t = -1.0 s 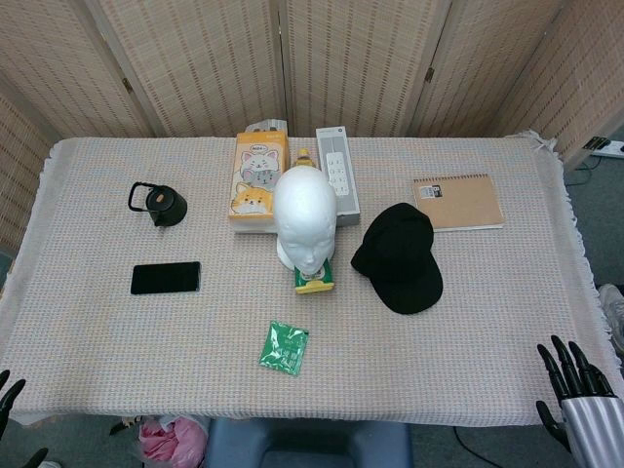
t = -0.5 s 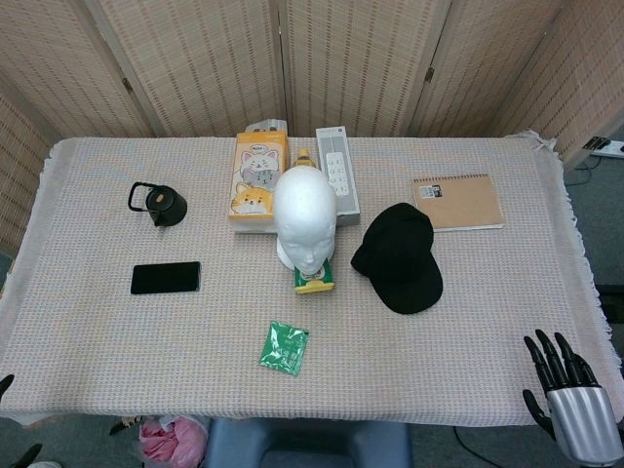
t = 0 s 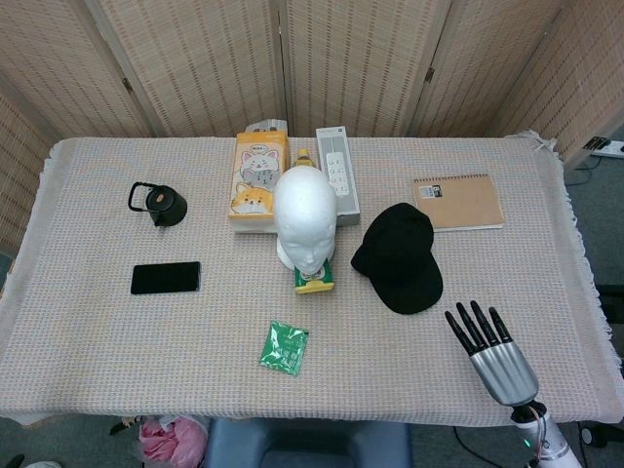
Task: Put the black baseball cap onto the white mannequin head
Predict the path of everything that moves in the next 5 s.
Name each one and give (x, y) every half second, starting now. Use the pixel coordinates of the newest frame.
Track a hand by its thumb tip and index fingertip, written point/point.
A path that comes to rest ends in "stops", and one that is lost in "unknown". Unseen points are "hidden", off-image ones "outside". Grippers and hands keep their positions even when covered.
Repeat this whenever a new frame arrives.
black baseball cap: (399, 256) (399, 256) (399, 256) (399, 256) (399, 256) (398, 256) (398, 254) (398, 249) (391, 221) (391, 199) (357, 185)
right robot hand: (472, 357)/(447, 312) (416, 326)/(394, 301) (409, 314)/(392, 296) (407, 309)/(393, 298) (407, 307)/(396, 298) (404, 302)/(394, 294) (405, 295)/(395, 288) (413, 289)/(408, 278) (419, 263)/(414, 251) (430, 248)/(427, 233) (398, 247)/(395, 228)

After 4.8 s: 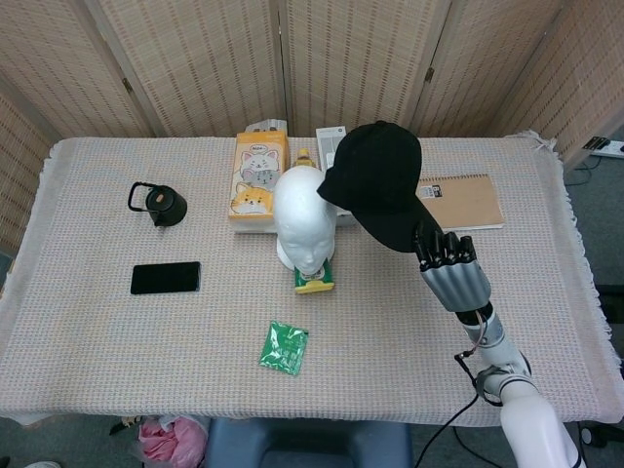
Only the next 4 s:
black baseball cap: (379, 183) (324, 186) (295, 190) (309, 193) (304, 204) (301, 214) (310, 221) stops
right robot hand: (422, 244)/(418, 225) (362, 251)/(359, 233) (323, 257)/(322, 240) (321, 258)/(323, 242) (314, 266)/(316, 252) (308, 273)/(310, 259) (310, 276)/(303, 250) (325, 292)/(315, 266) (415, 330)/(411, 286)

